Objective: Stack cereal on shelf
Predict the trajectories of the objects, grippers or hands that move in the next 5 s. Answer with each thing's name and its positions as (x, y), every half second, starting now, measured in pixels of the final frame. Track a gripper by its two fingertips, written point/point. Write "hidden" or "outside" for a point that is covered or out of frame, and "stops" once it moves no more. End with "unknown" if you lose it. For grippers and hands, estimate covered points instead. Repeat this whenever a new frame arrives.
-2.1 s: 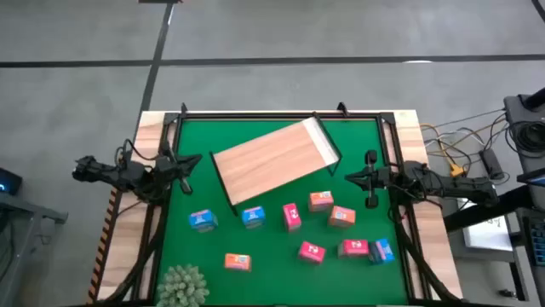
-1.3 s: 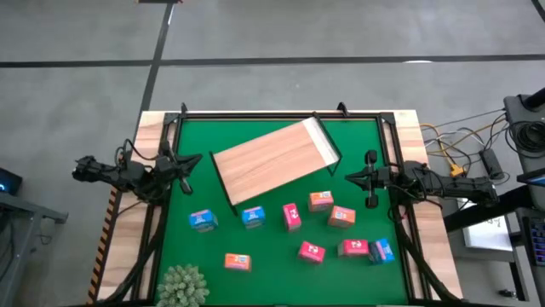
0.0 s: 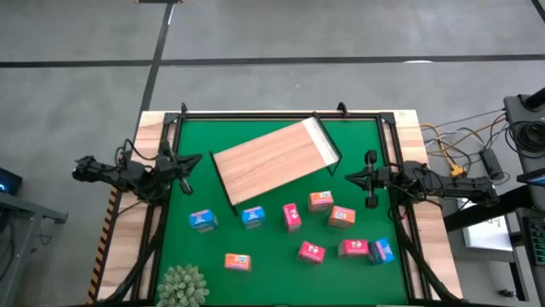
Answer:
robot's left gripper: (202, 156)/(202, 156) (202, 155)/(202, 155) (202, 155)/(202, 155) (202, 156)/(202, 156) (202, 156)/(202, 156) (202, 155)/(202, 155) (199, 154)/(199, 154) (186, 159)/(186, 159) (201, 170)/(201, 170) (210, 176)/(210, 176) (209, 173)/(209, 173)
robot's right gripper: (341, 180)/(341, 180) (341, 180)/(341, 180) (341, 180)/(341, 180) (341, 180)/(341, 180) (341, 180)/(341, 180) (341, 180)/(341, 180) (341, 180)/(341, 180) (341, 180)/(341, 180) (341, 179)/(341, 179) (342, 174)/(342, 173) (344, 167)/(344, 166)

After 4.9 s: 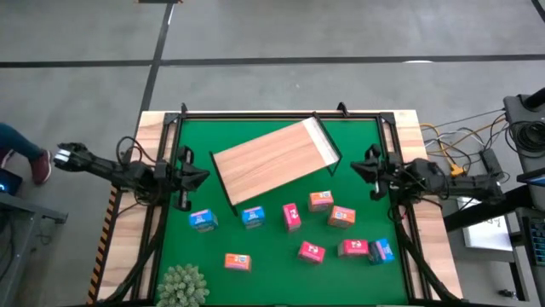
robot's left gripper: (209, 173)/(209, 173) (205, 169)/(205, 169) (211, 168)/(211, 168) (232, 170)/(232, 170) (228, 170)/(228, 170) stops
robot's right gripper: (344, 167)/(344, 167) (336, 169)/(336, 169) (316, 170)/(316, 170) (302, 170)/(302, 169) (300, 169)/(300, 169) (299, 170)/(299, 169) (298, 169)/(298, 169) (301, 185)/(301, 184) (315, 195)/(315, 195) (317, 196)/(317, 195) (318, 200)/(320, 186)

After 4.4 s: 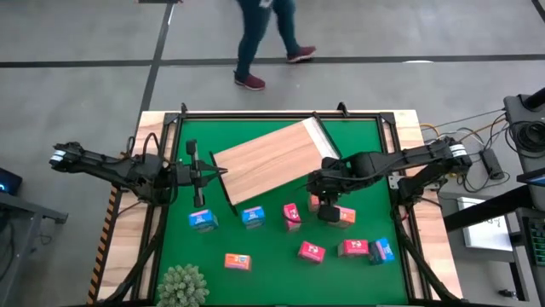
orange cereal box: (321, 201) (321, 201) (321, 201) (321, 201) (318, 202) (310, 198) (295, 187) (289, 173) (284, 159) (280, 151) (280, 151)
robot's right gripper: (317, 196)/(317, 196) (317, 198)/(319, 186) (321, 207)/(322, 192) (320, 206)/(321, 193) (321, 203)/(321, 195) (321, 201)/(322, 194) (302, 177)/(304, 170) (286, 149)/(287, 142) (281, 149)/(283, 139) (281, 149)/(284, 136) (300, 161)/(300, 158)

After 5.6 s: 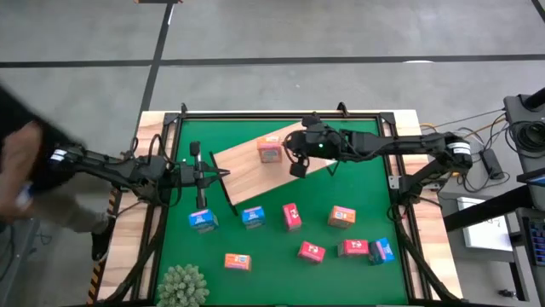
orange cereal box: (270, 150) (253, 151) (251, 151) (243, 151) stops
robot's right gripper: (281, 144)/(281, 144) (265, 144)/(265, 144) (264, 145)/(264, 145) (256, 144)/(256, 144) (265, 160)/(265, 160) (260, 168)/(260, 168) (257, 163)/(257, 163) (243, 163)/(243, 163) (244, 155)/(244, 155) (247, 157)/(247, 157) (254, 164)/(254, 164)

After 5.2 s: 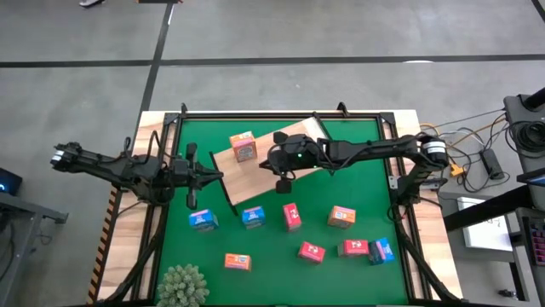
orange cereal box: (244, 147) (244, 147) (244, 147) (241, 148) (238, 149) (234, 153) (234, 153) (234, 153) (232, 151) stops
robot's right gripper: (260, 165)/(260, 165) (269, 146)/(269, 146) (256, 136)/(256, 136) (251, 135)/(251, 135) (246, 135)/(246, 135) (247, 141)/(247, 141) (251, 167)/(251, 167) (240, 165)/(240, 165) (232, 164)/(232, 164) (235, 162)/(235, 162) (237, 160)/(237, 160)

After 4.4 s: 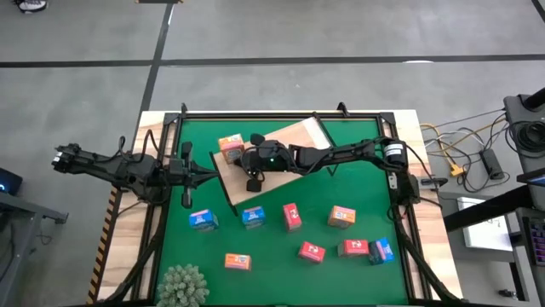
robot's right gripper: (235, 162)/(235, 162) (237, 160)/(237, 160) (238, 161)/(238, 161) (239, 158)/(239, 158) (239, 166)/(239, 166) (252, 190)/(252, 190) (286, 218)/(286, 217) (286, 215)/(291, 212) (283, 216)/(296, 208) (286, 217)/(298, 210) (286, 221)/(298, 214)

